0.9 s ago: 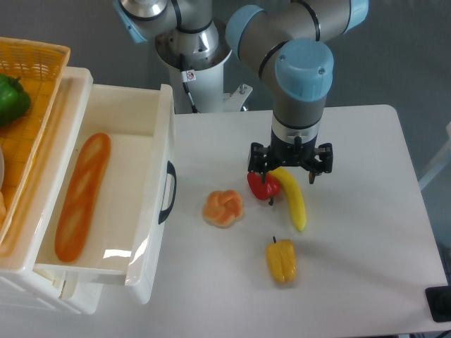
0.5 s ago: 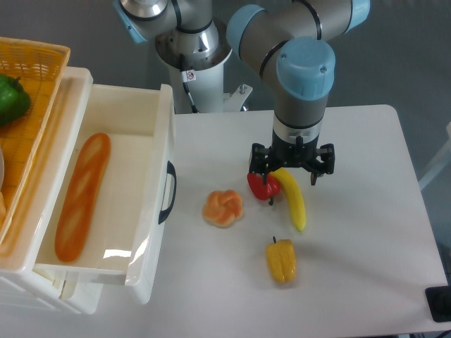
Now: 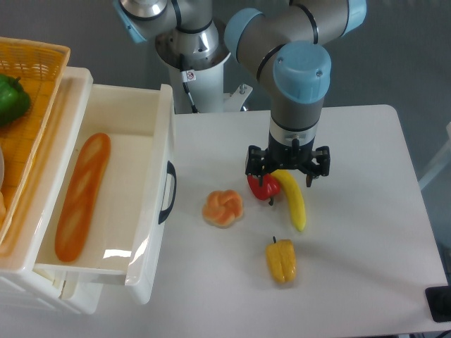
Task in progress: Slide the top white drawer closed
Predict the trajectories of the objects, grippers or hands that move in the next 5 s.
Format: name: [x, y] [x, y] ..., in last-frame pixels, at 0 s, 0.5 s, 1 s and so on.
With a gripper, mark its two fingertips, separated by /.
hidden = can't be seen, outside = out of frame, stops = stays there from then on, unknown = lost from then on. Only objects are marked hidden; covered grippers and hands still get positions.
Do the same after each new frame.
white drawer with black handle: [109, 190] [109, 190] [109, 190] [109, 190] [109, 190] [109, 190] [102, 190] [92, 189] [83, 189] [72, 189] [60, 188]
gripper: [305, 183]/[261, 182] [303, 183]/[259, 186] [279, 192]/[236, 198] [260, 209]/[219, 213] [240, 213]/[201, 215] [231, 212]/[192, 213] [223, 214]/[183, 213] [217, 214]/[177, 213] [203, 211]/[162, 209] [188, 211]/[147, 206] [180, 212]/[139, 206]

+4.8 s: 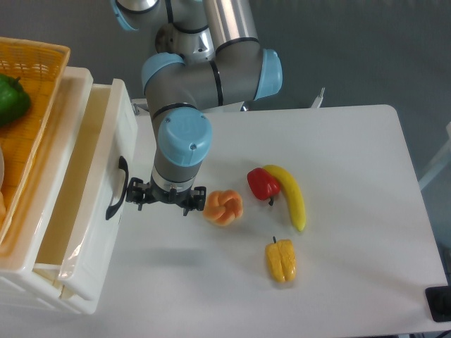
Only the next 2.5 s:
white drawer with black handle: [65, 189] [55, 188] [44, 187] stops
gripper: [184, 211]/[143, 206] [172, 212]/[131, 205] [162, 212]/[120, 204] [172, 214]/[130, 207] [242, 209]/[199, 202] [310, 196]/[272, 177]

